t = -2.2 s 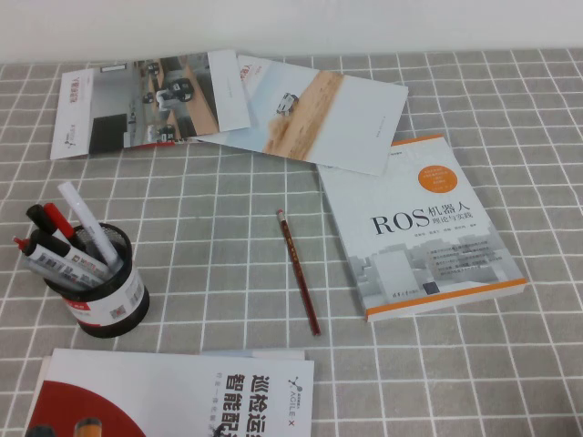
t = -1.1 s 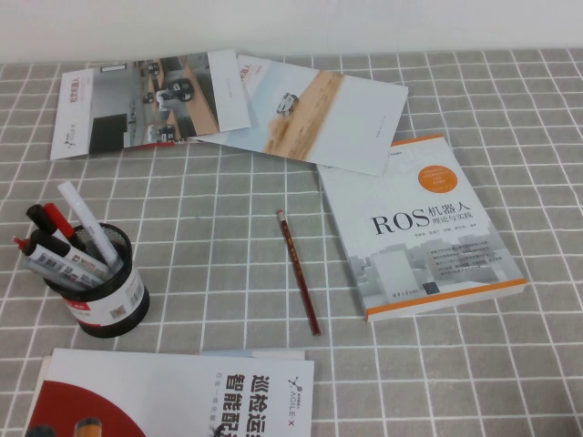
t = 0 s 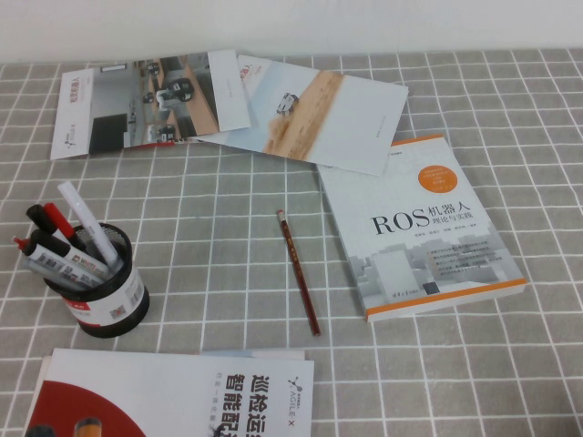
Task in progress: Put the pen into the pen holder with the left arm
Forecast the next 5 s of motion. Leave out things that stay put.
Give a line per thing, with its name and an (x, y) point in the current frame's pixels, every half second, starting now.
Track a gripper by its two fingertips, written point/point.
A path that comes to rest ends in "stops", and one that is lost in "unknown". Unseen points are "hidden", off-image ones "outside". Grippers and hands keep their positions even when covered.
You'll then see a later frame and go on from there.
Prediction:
red pencil with eraser: (299, 272) (299, 272) (299, 272) (299, 272) (299, 272) (299, 272) (299, 272) (298, 272) (293, 271) (289, 270) (256, 240)
black robot gripper: outside outside (120, 242)/(126, 244) (181, 253)/(188, 255) (283, 272)/(291, 274) (310, 276)/(327, 278) (287, 271)/(319, 272) (270, 268)/(311, 269) (275, 272)/(301, 274) (280, 277)/(292, 279) (248, 245)/(258, 247)

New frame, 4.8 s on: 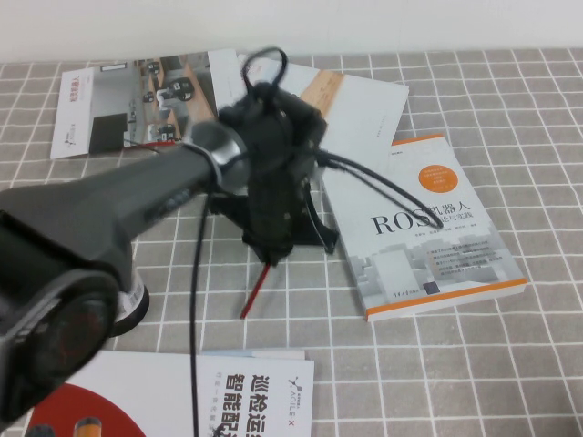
red pencil with eraser: (272, 255) (230, 218) (139, 206) (105, 200) (81, 183) (78, 185) (82, 210) (83, 218) (82, 229) stops
black robot gripper: (264, 263)/(273, 265) (225, 217)/(234, 219) (135, 202)/(146, 204) (100, 199)/(112, 200) (76, 183)/(89, 182) (73, 183)/(86, 181) (74, 206)/(88, 204) (49, 215)/(68, 212) (10, 227)/(34, 223) outside outside

